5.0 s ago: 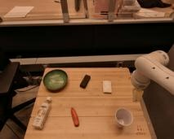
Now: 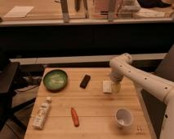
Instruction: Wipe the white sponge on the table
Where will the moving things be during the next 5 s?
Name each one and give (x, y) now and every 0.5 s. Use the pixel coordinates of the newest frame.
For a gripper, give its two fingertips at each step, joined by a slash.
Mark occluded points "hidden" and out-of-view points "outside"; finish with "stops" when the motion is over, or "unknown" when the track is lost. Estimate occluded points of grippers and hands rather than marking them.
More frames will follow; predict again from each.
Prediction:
robot's right gripper: (115, 93)/(108, 79) (115, 94)/(107, 80) (114, 95)/(106, 81) (113, 95)/(106, 84) (110, 93)/(108, 89) (104, 94)/(103, 93) (99, 95)/(98, 94) (97, 98)/(96, 97) (97, 100)/(96, 99) (96, 101)/(95, 100) (96, 102)/(95, 102)

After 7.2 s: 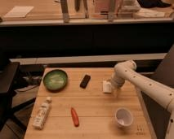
white sponge: (107, 87) (106, 86) (107, 86) (108, 89) (108, 90) (108, 91) stops
robot's right gripper: (114, 98)/(107, 83) (112, 100)/(105, 86) (110, 98)/(106, 89) (109, 93)/(108, 92) (109, 93)/(109, 92) (109, 93)/(109, 92) (109, 94)/(108, 93) stops

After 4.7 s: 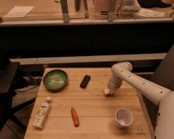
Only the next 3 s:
white sponge: (108, 91) (107, 92) (107, 92) (106, 93) (105, 94) (104, 94) (103, 95)
robot's right gripper: (109, 94)/(108, 93) (108, 94)/(107, 93) (108, 94)/(107, 94) (107, 95)/(107, 94) (106, 96)/(106, 95) (106, 96)/(105, 95) (105, 97)/(104, 96)

